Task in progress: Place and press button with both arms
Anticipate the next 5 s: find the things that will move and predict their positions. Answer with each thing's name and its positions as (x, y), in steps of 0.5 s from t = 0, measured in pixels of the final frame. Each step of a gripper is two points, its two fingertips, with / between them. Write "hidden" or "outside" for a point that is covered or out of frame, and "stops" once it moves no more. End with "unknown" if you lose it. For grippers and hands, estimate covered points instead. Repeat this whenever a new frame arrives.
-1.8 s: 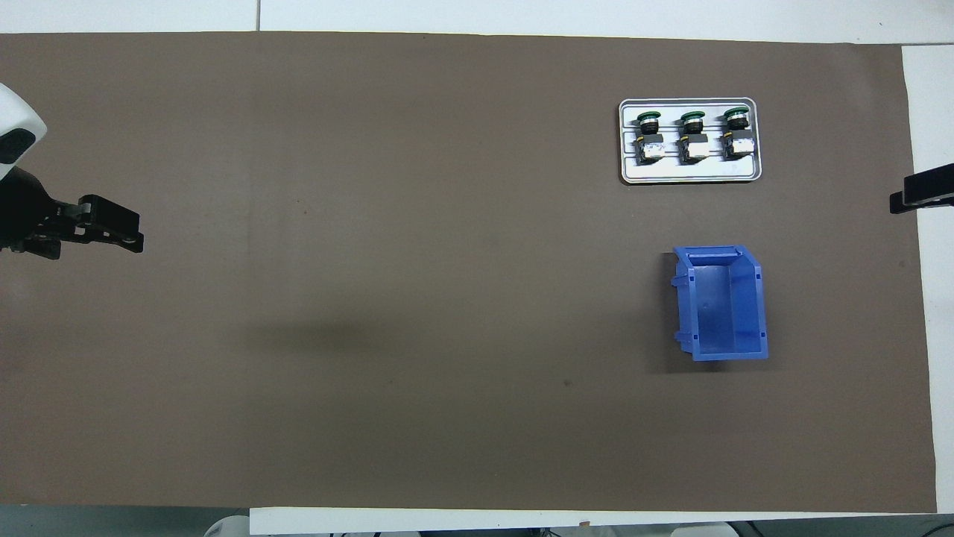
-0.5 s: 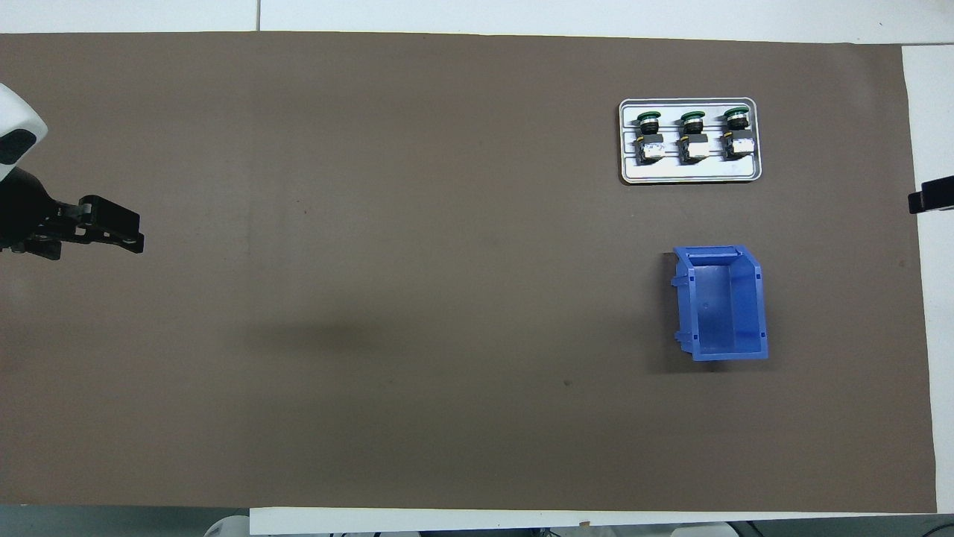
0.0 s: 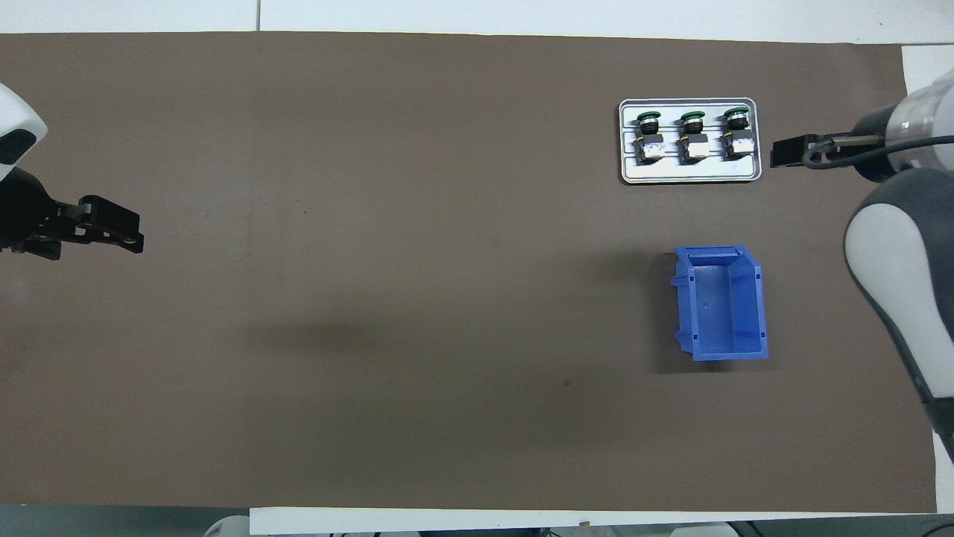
robot's right gripper: (836, 157)/(771, 158) (766, 134)/(710, 149) (704, 133)/(654, 155) (695, 133)/(649, 155) (716, 132)/(670, 146) (701, 121)/(657, 134) (670, 117)/(626, 128) (674, 117)/(631, 127) (669, 122)/(627, 133) (665, 129)/(628, 138) (661, 131)/(633, 138)

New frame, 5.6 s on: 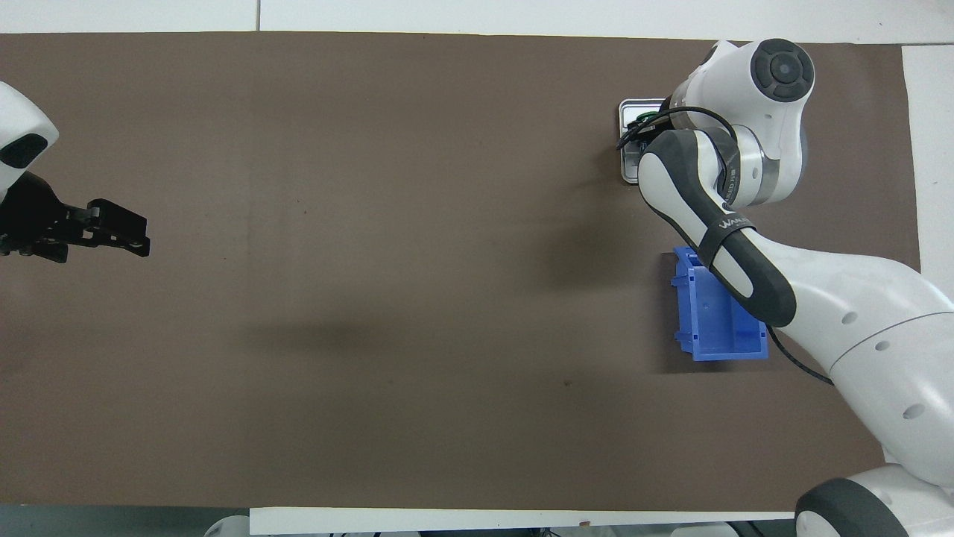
green push button: (650, 137) (662, 130) (688, 141) (625, 139) (562, 149) hidden hidden hidden hidden hidden hidden
robot's right gripper: (657, 133)/(636, 138) (668, 132)/(647, 136) (698, 129)/(673, 124) (640, 144)/(625, 124) (569, 162)/(559, 139) (568, 169)/(558, 147) (563, 183)/(554, 162) (505, 235)/(498, 213) (490, 267)/(484, 245) (496, 251)/(492, 229) (497, 264)/(492, 243)

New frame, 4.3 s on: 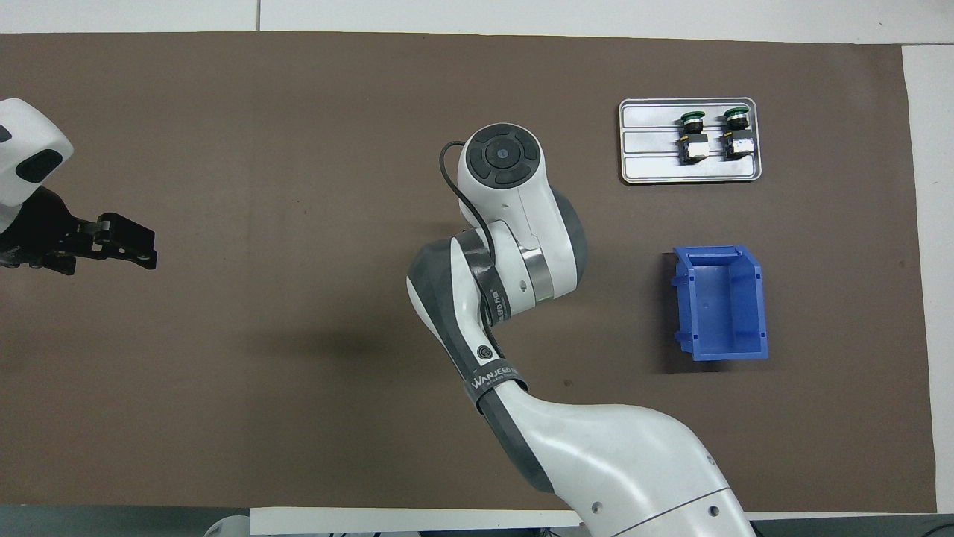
robot's left gripper: (146, 259)/(69, 266) (147, 260)/(70, 266) (147, 260)/(70, 266) (147, 260)/(70, 266) (147, 253)/(70, 271) (164, 219)/(109, 277) (224, 184)/(218, 257) (399, 192)/(410, 252) (476, 224)/(486, 275) (483, 216)/(493, 268) (489, 228)/(497, 273)
robot's right gripper: (493, 252)/(487, 230) (500, 261)/(496, 240) (494, 268)/(489, 245) (498, 280)/(489, 241) (519, 287)/(504, 238) (580, 249)/(544, 203) (728, 198)/(669, 168) (835, 189)/(767, 165) (911, 196)/(838, 171) (859, 185)/(782, 175) (867, 179)/(790, 179)

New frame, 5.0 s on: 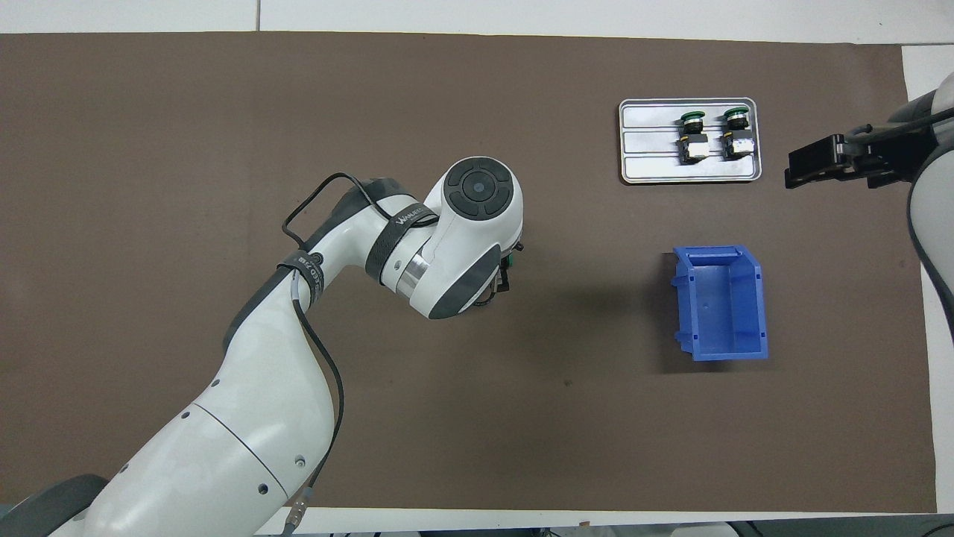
green push button: hidden hidden hidden (483, 212) (477, 209) (457, 222) (453, 232) (464, 240) (475, 249) (481, 255) (484, 258)
robot's left gripper: (489, 227)/(497, 272) (496, 247)/(500, 270) (490, 237)/(494, 254) (487, 192)/(492, 211) (479, 197)/(482, 217) (458, 209)/(462, 229) (453, 213)/(457, 232) (465, 225)/(468, 245) (478, 233)/(481, 252) (485, 242)/(488, 261) (486, 242)/(488, 261)
robot's right gripper: (868, 179)/(790, 179) (870, 179)/(793, 179) (870, 179)/(793, 179) (872, 179)/(794, 179) (878, 179)/(801, 178) (887, 179)/(809, 177) (888, 191)/(811, 188) stops

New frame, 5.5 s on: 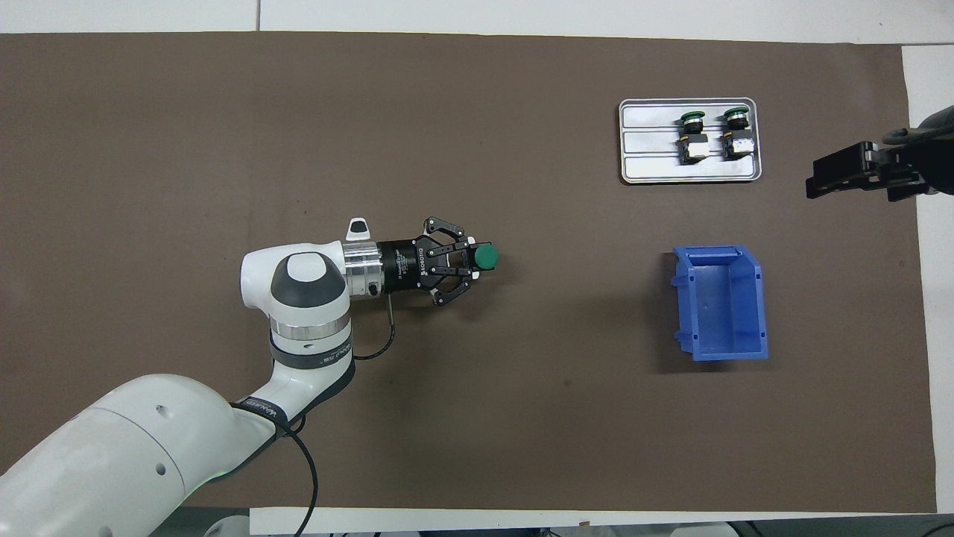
robot's left gripper: (486, 242)/(488, 261) (473, 229)/(479, 269) (465, 225)/(474, 277) (457, 222)/(465, 274) (413, 212)/(411, 268) (401, 184)/(383, 242) (413, 198)/(373, 245) (437, 220)/(419, 234) (483, 242)/(483, 243) (484, 243)/(484, 243) (488, 250)/(488, 250)

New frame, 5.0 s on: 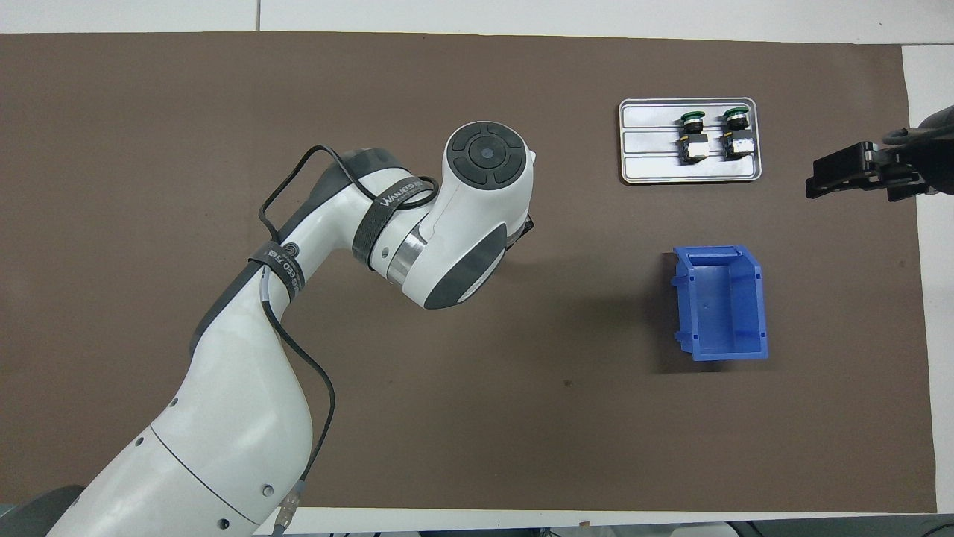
robot's left gripper: (488, 250)/(488, 250) (490, 249)/(490, 249) (489, 250)/(488, 250) (481, 252)/(479, 253) (438, 218)/(408, 237) (311, 179)/(246, 211) (167, 184)/(92, 207) (94, 208)/(8, 226) (100, 232)/(11, 240) (87, 234)/(5, 243) (89, 240)/(8, 249)
robot's right gripper: (888, 192)/(811, 189) (888, 192)/(811, 189) (888, 192)/(811, 189) (888, 193)/(811, 190) (890, 191)/(817, 194) (815, 177)/(748, 187) (680, 183)/(619, 193) (596, 198)/(540, 211) (530, 189)/(479, 204) (516, 208)/(467, 220) (502, 236)/(451, 240)

